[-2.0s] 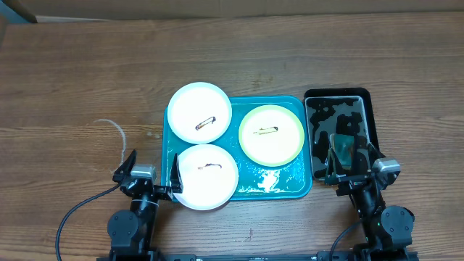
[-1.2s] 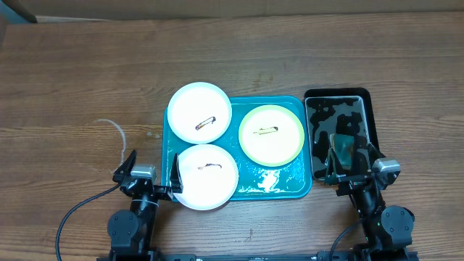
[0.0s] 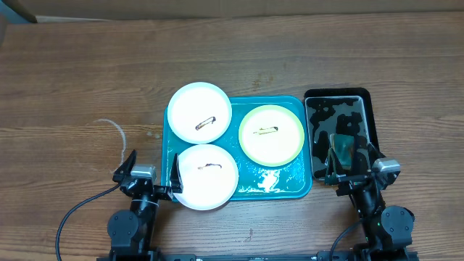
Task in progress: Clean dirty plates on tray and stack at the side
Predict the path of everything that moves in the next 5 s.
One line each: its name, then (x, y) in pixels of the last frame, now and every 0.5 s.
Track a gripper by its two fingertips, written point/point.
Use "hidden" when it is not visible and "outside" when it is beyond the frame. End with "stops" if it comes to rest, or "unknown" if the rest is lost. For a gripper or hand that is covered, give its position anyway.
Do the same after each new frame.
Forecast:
robot's left gripper: (136, 152)/(174, 155) (136, 152)/(174, 155) (136, 152)/(174, 155) (136, 152)/(174, 155) (136, 152)/(174, 155) (136, 152)/(174, 154) (136, 160)/(173, 159) (133, 166)/(172, 162) (137, 168)/(175, 160) (149, 171)/(184, 162) (149, 171)/(184, 162)
robot's right gripper: (331, 150)/(368, 146) (331, 150)/(369, 146) (331, 150)/(368, 146) (331, 150)/(369, 146) (331, 150)/(369, 146) (331, 150)/(369, 146) (331, 150)/(368, 146) (332, 155)/(368, 154) (336, 145)/(373, 151) (339, 130)/(364, 136) (334, 148)/(356, 154)

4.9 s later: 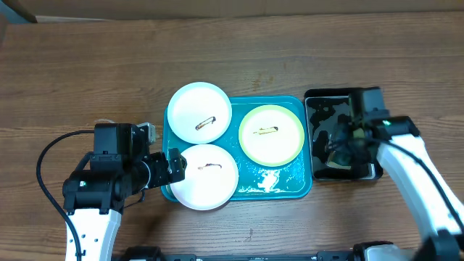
green and yellow sponge: (341, 151) (341, 152) (340, 153) (338, 154) (337, 154) (337, 154) (337, 154) (337, 154) (337, 154) (336, 143) (313, 135)
robot's left gripper: (149, 171)/(184, 162) (149, 171)/(184, 162) (149, 171)/(184, 162) (151, 173)/(182, 165) (163, 188)/(189, 180) (170, 201)/(193, 193) (174, 196)/(192, 190) (172, 195)/(186, 190) (180, 191)/(181, 191) (180, 186)/(180, 186) (178, 183)/(178, 182)
robot's right gripper: (335, 145)/(358, 152) (332, 151)/(352, 156) (337, 151)/(349, 154) (340, 153)/(343, 154) (340, 153)/(342, 154) (340, 153)/(342, 154) (340, 153)/(342, 154) (340, 153)/(342, 154) (340, 154)/(342, 154) (342, 158)/(343, 159) (322, 130)/(322, 130)

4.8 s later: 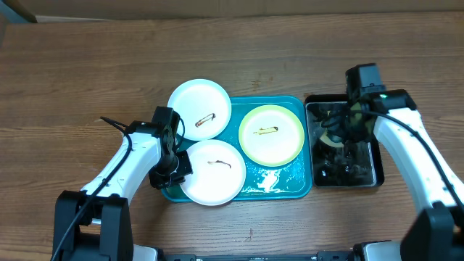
pale pink plate: (212, 173) (212, 173) (212, 173) (212, 173) (212, 173) (212, 173) (212, 173) (204, 159) (197, 141) (208, 121) (205, 119)
green and yellow sponge: (334, 135) (272, 135) (239, 148) (210, 163) (212, 161) (228, 152) (244, 143) (297, 138) (351, 135) (349, 141) (349, 141)
robot's left gripper: (178, 182)/(178, 182) (178, 182)/(178, 182) (178, 182)/(178, 182) (178, 182)/(178, 182) (178, 184)/(178, 184) (180, 183)/(181, 183) (178, 182)/(178, 182) (161, 160)/(161, 160) (164, 139)/(164, 139) (181, 125)/(181, 125) (179, 123)/(180, 123)
robot's right gripper: (336, 130)/(336, 130) (272, 138)/(272, 138) (215, 161)/(216, 161) (200, 168)/(201, 168) (216, 166)/(216, 166) (240, 164)/(240, 164) (250, 146)/(250, 146) (323, 128)/(323, 128) (356, 133)/(356, 133) (354, 138)/(354, 138) (354, 138)/(354, 138)

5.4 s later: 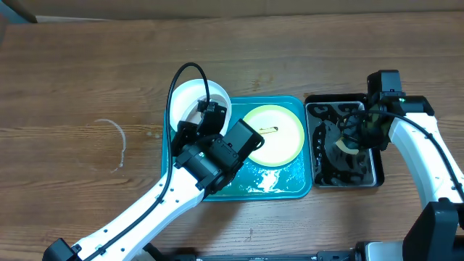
pale pink plate: (205, 119) (196, 125) (146, 119) (100, 131) (104, 137) stops
pale blue-white plate: (199, 109) (199, 109) (199, 109) (199, 109) (199, 109) (199, 109) (198, 109) (197, 110) (198, 117) (201, 146) (204, 149)
green and yellow sponge: (349, 141) (349, 142) (349, 142) (349, 143) (349, 144) (349, 145) (348, 146) (348, 146) (344, 145) (311, 139) (230, 144)
robot's left gripper: (180, 124)/(180, 124) (171, 134)/(171, 134) (97, 132)/(97, 132) (72, 152)/(72, 152) (68, 151)/(85, 131) (130, 89)/(156, 83) (163, 89)/(189, 93) (168, 99)/(173, 100) (165, 116)/(165, 116) (168, 150)/(168, 150) (171, 153)/(172, 153)
robot's right gripper: (354, 138)/(354, 138) (354, 139)/(354, 139) (354, 139)/(354, 140) (354, 141)/(354, 141) (354, 142)/(354, 142) (354, 142)/(354, 142) (353, 144)/(353, 144) (353, 143)/(353, 143) (353, 143)/(353, 143) (313, 136)/(313, 136) (234, 145)/(234, 145)

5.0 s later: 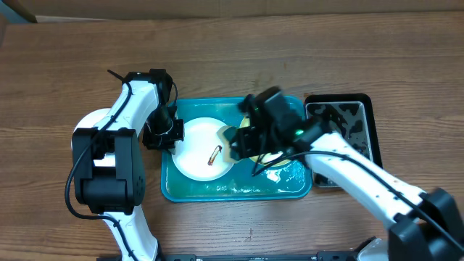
pale blue-white plate: (204, 149) (206, 149) (209, 149) (212, 144) (214, 133) (214, 136) (208, 151) (209, 152) (212, 151) (216, 150) (219, 151)
yellow-green plate: (271, 136) (272, 135) (274, 135) (274, 128) (273, 120) (273, 120) (272, 127) (273, 127) (275, 125) (278, 123) (279, 123)
green and yellow sponge: (230, 144) (210, 157) (208, 162) (221, 151) (228, 137) (231, 139) (223, 155) (225, 156) (230, 154) (235, 152) (235, 147)
robot's left gripper: (171, 153)/(172, 153) (174, 154)/(174, 154) (178, 154)/(178, 154) (181, 154)/(181, 154) (180, 156)/(180, 156) (180, 155)/(181, 154) (177, 146)/(186, 145) (181, 148)/(181, 148) (182, 150)/(183, 150) (186, 152)/(186, 152) (187, 152)/(187, 152)
robot's right gripper: (234, 145)/(234, 145) (208, 158)/(208, 158) (209, 164)/(209, 164) (226, 154)/(226, 154) (230, 137)/(230, 137) (236, 140)/(236, 140) (227, 158)/(227, 158) (228, 157)/(228, 157) (230, 151)/(230, 151) (248, 152)/(248, 152) (249, 153)/(249, 153)

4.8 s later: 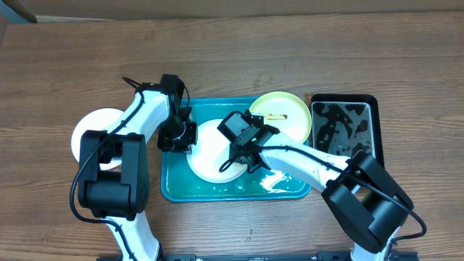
pale blue-white plate: (218, 151) (220, 152) (220, 152) (220, 152) (220, 153) (223, 164) (217, 155) (204, 142) (186, 134) (181, 136) (185, 117)
green and yellow sponge: (238, 152) (232, 138) (227, 134) (225, 137) (238, 147) (243, 158) (258, 155) (290, 147) (324, 137) (332, 134) (338, 136)
robot's left gripper: (187, 152)/(187, 152) (187, 152)/(187, 152) (187, 152)/(187, 152) (187, 152)/(187, 152) (188, 152)/(189, 152) (191, 156)/(191, 156) (191, 157)/(191, 157) (168, 146)/(168, 146) (151, 137)/(151, 137) (150, 132)/(150, 132) (165, 111)/(165, 111)
robot's right gripper: (249, 153)/(249, 153) (240, 137)/(240, 137) (231, 130)/(231, 130) (229, 133)/(229, 133) (250, 143)/(250, 143) (254, 161)/(254, 161) (253, 172)/(253, 172) (297, 136)/(297, 136) (330, 134)/(330, 134) (340, 131)/(340, 131) (346, 134)/(346, 134)

